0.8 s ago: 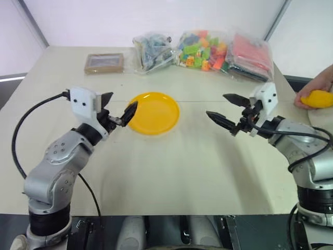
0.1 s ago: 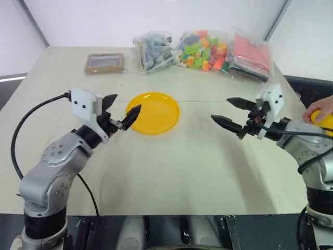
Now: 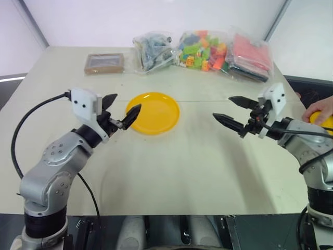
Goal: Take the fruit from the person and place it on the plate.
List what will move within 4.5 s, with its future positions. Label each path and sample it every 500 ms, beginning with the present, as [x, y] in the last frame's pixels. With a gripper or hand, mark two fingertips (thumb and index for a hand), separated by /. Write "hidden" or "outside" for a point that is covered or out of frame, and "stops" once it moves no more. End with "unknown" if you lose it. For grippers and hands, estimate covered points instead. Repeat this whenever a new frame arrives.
yellow mango: [324, 123] [321, 125] [247, 73] [184, 35] [160, 22] [158, 24] [158, 26] [156, 62] [150, 109] [151, 112]
left gripper: [117, 94]/[141, 104] [118, 92]/[142, 102] [118, 92]/[142, 101] [123, 65]/[147, 67] [133, 46]/[156, 46] [143, 33]/[166, 33] [148, 27]/[168, 26] [149, 66]/[164, 66] [144, 108]/[156, 113] [141, 102]/[159, 108]
right gripper: [228, 98]/[212, 114] [228, 96]/[212, 112] [227, 95]/[211, 113] [224, 95]/[207, 111] [224, 72]/[206, 88] [224, 60]/[205, 74] [225, 64]/[206, 77] [222, 71]/[204, 86] [219, 82]/[201, 96] [219, 85]/[201, 98]
person's hand: [316, 123]/[306, 123] [313, 122]/[299, 121] [249, 64]/[235, 67] [182, 19]/[172, 20] [152, 3]/[146, 2] [146, 6]/[145, 3] [144, 7]/[145, 5] [268, 89]/[260, 85] [296, 116]/[284, 108] [296, 118]/[283, 108]

